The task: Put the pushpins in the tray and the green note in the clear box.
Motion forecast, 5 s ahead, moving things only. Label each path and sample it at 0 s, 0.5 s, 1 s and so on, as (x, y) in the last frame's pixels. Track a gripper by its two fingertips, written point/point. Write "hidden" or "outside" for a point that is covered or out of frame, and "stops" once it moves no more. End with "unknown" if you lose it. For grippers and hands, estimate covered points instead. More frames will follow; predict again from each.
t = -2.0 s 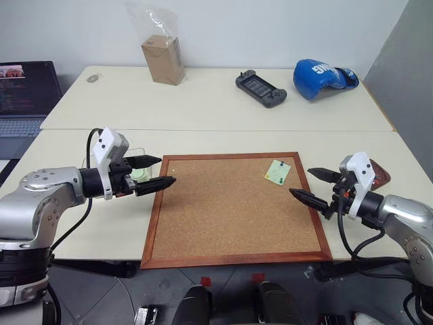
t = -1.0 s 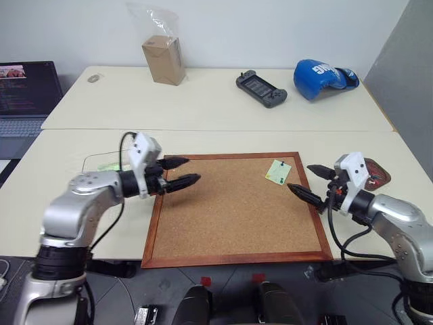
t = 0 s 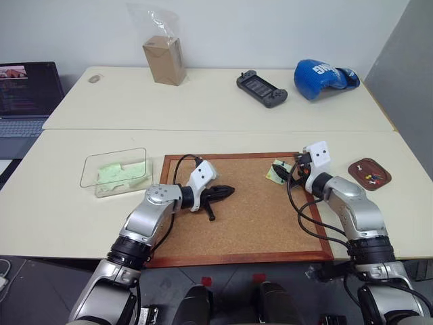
green pushpin: (283, 164) (285, 164) (283, 162) (280, 153) hidden hidden hidden hidden hidden hidden (367, 173)
right gripper: (272, 165)/(294, 155) (273, 162)/(288, 157) (279, 160)/(282, 159) (277, 151)/(280, 150) (335, 160)/(337, 158) (364, 172)/(366, 170) (364, 170)/(367, 168) (363, 169)/(366, 167) (359, 160)/(378, 154) (338, 160)/(357, 153) (275, 183)/(286, 171)

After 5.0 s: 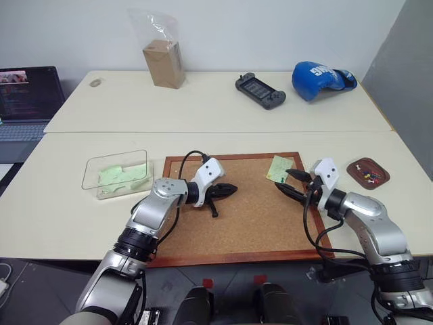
green pushpin: (281, 181) (280, 178) (280, 176) (279, 173) (293, 160) hidden hidden hidden (363, 161) stops
right gripper: (275, 183)/(286, 171) (273, 180)/(280, 170) (275, 175)/(279, 170) (277, 171)/(278, 169) (291, 158)/(293, 156) (360, 159)/(363, 157) (360, 165)/(364, 162) (363, 156)/(380, 155) (278, 181)/(288, 170) (263, 179)/(272, 168) (261, 175)/(268, 167)

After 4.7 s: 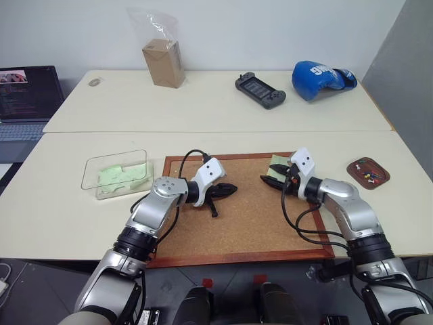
yellow pushpin: (269, 176) (267, 175) (266, 174) (273, 164) (283, 157) hidden hidden hidden hidden hidden hidden
right gripper: (260, 176)/(269, 166) (261, 175)/(267, 168) (262, 174)/(264, 171) (270, 162)/(272, 160) (297, 158)/(299, 156) (362, 169)/(365, 167) (352, 163)/(362, 159) (342, 157)/(360, 152) (302, 165)/(319, 149) (292, 167)/(305, 156) (283, 169)/(291, 163)

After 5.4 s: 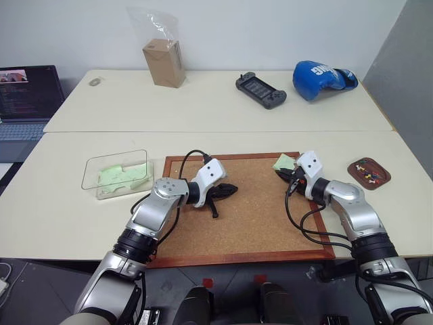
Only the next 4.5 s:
green paper note: (284, 164) (271, 165) (254, 166) (238, 163) (232, 164) (231, 160) (227, 156) (196, 146) (126, 144) (127, 173)
left gripper: (238, 188)/(237, 187) (227, 177)/(224, 175) (213, 163)/(207, 159) (222, 165)/(226, 157) (230, 165)/(235, 159) (234, 163)/(235, 161) (228, 159)/(230, 157) (197, 148)/(198, 147) (127, 145)/(127, 142) (122, 162)/(120, 157)
right gripper: (275, 171)/(279, 169) (264, 173)/(267, 170) (250, 176)/(252, 173) (235, 177)/(236, 175) (229, 178)/(229, 175) (228, 177)/(228, 170) (229, 180)/(232, 157) (234, 179)/(242, 139) (222, 173)/(232, 137) (221, 176)/(231, 139)

